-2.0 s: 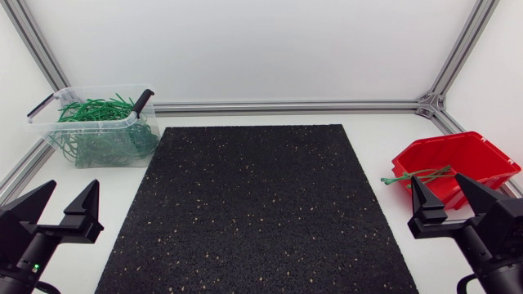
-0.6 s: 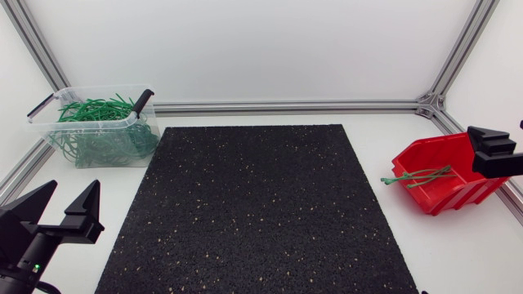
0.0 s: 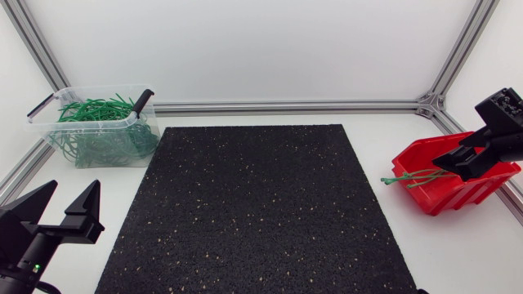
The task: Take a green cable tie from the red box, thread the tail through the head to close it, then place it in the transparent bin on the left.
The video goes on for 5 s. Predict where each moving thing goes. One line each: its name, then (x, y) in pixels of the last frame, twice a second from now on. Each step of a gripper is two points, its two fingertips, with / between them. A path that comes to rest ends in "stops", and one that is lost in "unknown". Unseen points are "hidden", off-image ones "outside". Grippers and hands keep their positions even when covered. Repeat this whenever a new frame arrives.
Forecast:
robot's right gripper: (429, 164)/(458, 144) (429, 184)/(438, 154) (421, 210)/(422, 181) (414, 202)/(417, 183) (413, 194)/(416, 182) (418, 185)/(419, 183) (424, 180)/(424, 180) (420, 194)/(426, 176) (416, 197)/(421, 181) (414, 190)/(418, 181) (415, 184)/(416, 183)

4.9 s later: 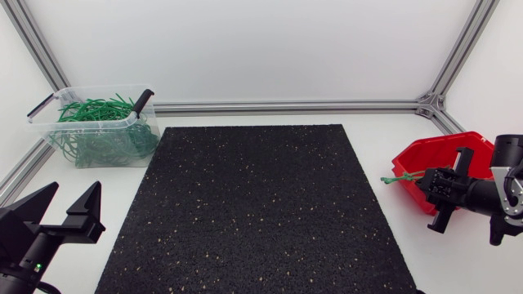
green cable tie: (428, 177) (434, 168) (431, 149) (383, 175) (342, 209) (298, 201) (277, 187) (255, 173) (239, 166) (230, 167) (222, 169)
robot's left gripper: (59, 184)/(105, 183) (59, 184)/(105, 183) (53, 184)/(99, 182) (53, 184)/(99, 182) (71, 193)/(114, 193) (98, 179)/(138, 182) (153, 160)/(196, 170) (197, 147)/(242, 162) (210, 136)/(256, 151) (209, 132)/(250, 145) (216, 135)/(236, 142)
robot's right gripper: (415, 185)/(416, 184) (430, 162)/(430, 162) (428, 135)/(428, 135) (380, 156)/(380, 156) (334, 170)/(334, 170) (289, 159)/(289, 159) (263, 129)/(263, 129) (251, 113)/(251, 113) (243, 118)/(243, 118) (239, 123)/(239, 123) (236, 124)/(236, 124)

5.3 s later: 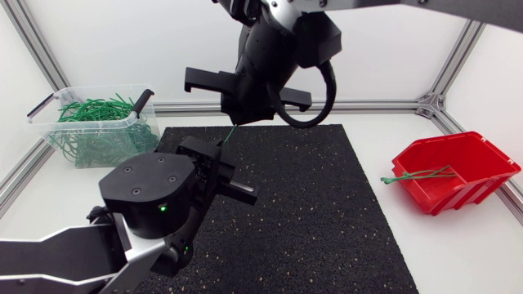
green cable tie: (217, 170) (211, 174) (205, 177) (204, 189) (203, 197) (202, 198) (203, 198) (204, 198) (235, 207) (246, 218) (240, 224)
robot's left gripper: (223, 142)/(227, 144) (221, 142)/(221, 142) (215, 145)/(215, 145) (225, 159)/(225, 159) (224, 164)/(224, 164) (221, 164)/(221, 164) (223, 167)/(223, 167) (223, 169)/(224, 169) (195, 163)/(215, 175) (208, 164)/(225, 178) (216, 169)/(228, 182)
robot's right gripper: (231, 124)/(235, 124) (225, 117)/(245, 119) (236, 111)/(250, 112) (231, 135)/(240, 131) (215, 160)/(220, 150) (219, 152)/(222, 145) (212, 155)/(215, 147) (210, 157)/(211, 156) (234, 179)/(234, 179) (238, 208)/(238, 208) (229, 216)/(229, 216)

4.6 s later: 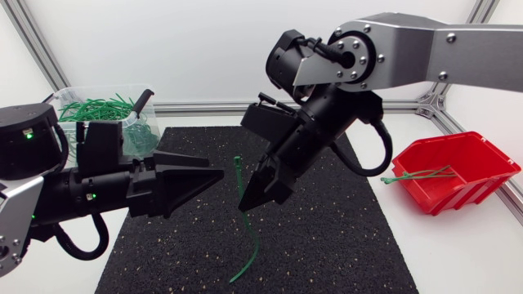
green cable tie: (247, 220) (238, 225) (231, 228) (230, 229) (229, 231) (224, 227) (224, 222) (225, 218) (223, 212) stops
robot's left gripper: (210, 164)/(225, 176) (219, 172)/(229, 184) (223, 176)/(227, 181) (225, 179)/(227, 182) (226, 181)/(227, 182) (222, 175)/(222, 175) (224, 164)/(224, 164) (225, 156)/(225, 156) (220, 139)/(220, 139) stops
robot's right gripper: (238, 212)/(238, 212) (227, 217)/(227, 217) (224, 217)/(224, 217) (222, 218)/(222, 218) (222, 219)/(222, 219) (223, 213)/(229, 193) (250, 191)/(256, 155) (255, 175)/(254, 133) (245, 168)/(236, 127) (235, 234)/(211, 206) (234, 268)/(206, 249)

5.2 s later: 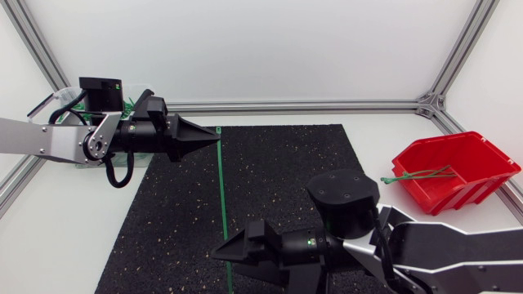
green cable tie: (224, 212) (225, 212) (230, 213) (235, 206) (236, 208) (237, 214) (240, 224) (249, 227) (258, 228) (268, 230) (273, 231)
robot's left gripper: (221, 139)/(221, 139) (222, 140)/(222, 139) (225, 141)/(225, 141) (230, 156)/(230, 156) (235, 166)/(235, 166) (238, 175)/(238, 175) (244, 183)/(244, 183) (249, 166)/(249, 166) (247, 164)/(247, 164) (251, 170)/(251, 170) (255, 168)/(255, 168)
robot's right gripper: (233, 271)/(209, 254) (227, 276)/(218, 270) (225, 279)/(225, 279) (222, 246)/(222, 246) (226, 235)/(226, 235) (226, 231)/(226, 231) (221, 229)/(221, 229) (219, 216)/(219, 216) (232, 210)/(232, 210) (253, 215)/(253, 215) (250, 208)/(250, 208)

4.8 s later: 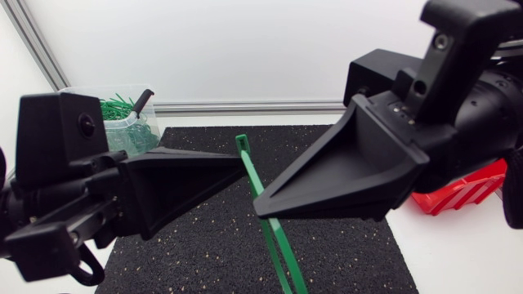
green cable tie: (273, 231) (273, 231) (274, 230) (274, 229) (269, 225) (267, 224) (265, 224) (263, 225) (268, 230) (268, 226) (267, 220)
robot's left gripper: (253, 166)/(253, 166) (255, 168)/(255, 168) (255, 168)/(255, 168) (256, 168)/(256, 169) (267, 179)/(267, 179) (256, 172)/(256, 172) (252, 172)/(252, 173) (249, 169)/(250, 170) (261, 190)/(261, 191) (263, 194)/(263, 194) (261, 186)/(261, 186)
robot's right gripper: (249, 212)/(249, 212) (250, 206)/(250, 206) (250, 201)/(250, 201) (247, 195)/(247, 195) (231, 165)/(231, 165) (244, 161)/(244, 161) (246, 173)/(246, 173) (235, 184)/(235, 184) (237, 184)/(237, 184) (245, 185)/(245, 185) (257, 179)/(265, 197)

